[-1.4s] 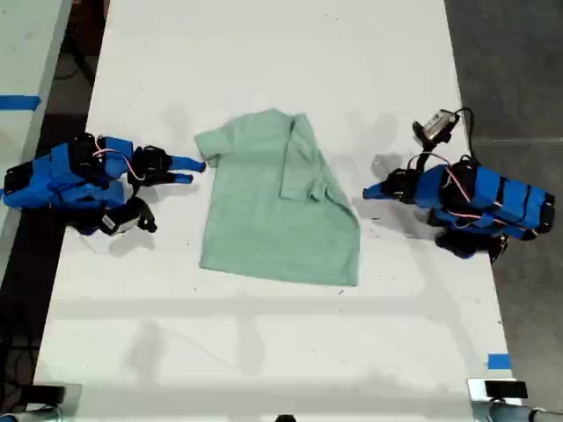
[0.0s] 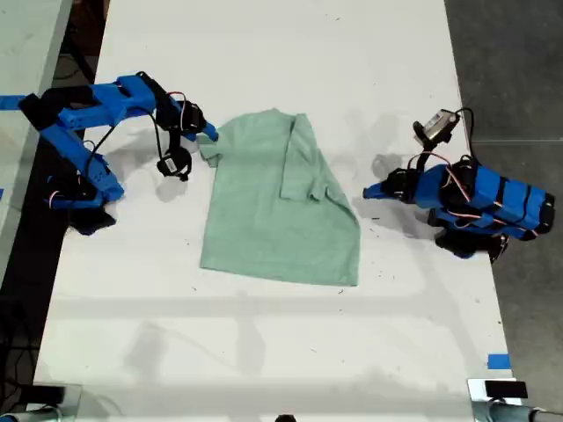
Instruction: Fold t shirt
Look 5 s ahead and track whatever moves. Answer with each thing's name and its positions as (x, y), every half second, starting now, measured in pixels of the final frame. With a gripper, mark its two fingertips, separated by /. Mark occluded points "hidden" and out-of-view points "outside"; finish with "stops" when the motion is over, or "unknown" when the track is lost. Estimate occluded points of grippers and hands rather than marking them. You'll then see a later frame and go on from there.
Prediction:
robot's left gripper: (207, 129)/(220, 129) (220, 135)/(221, 135) (282, 158)/(292, 158) (217, 120)/(217, 120) (193, 193)/(193, 193) (195, 195)/(197, 193) (196, 187)/(198, 185) stops

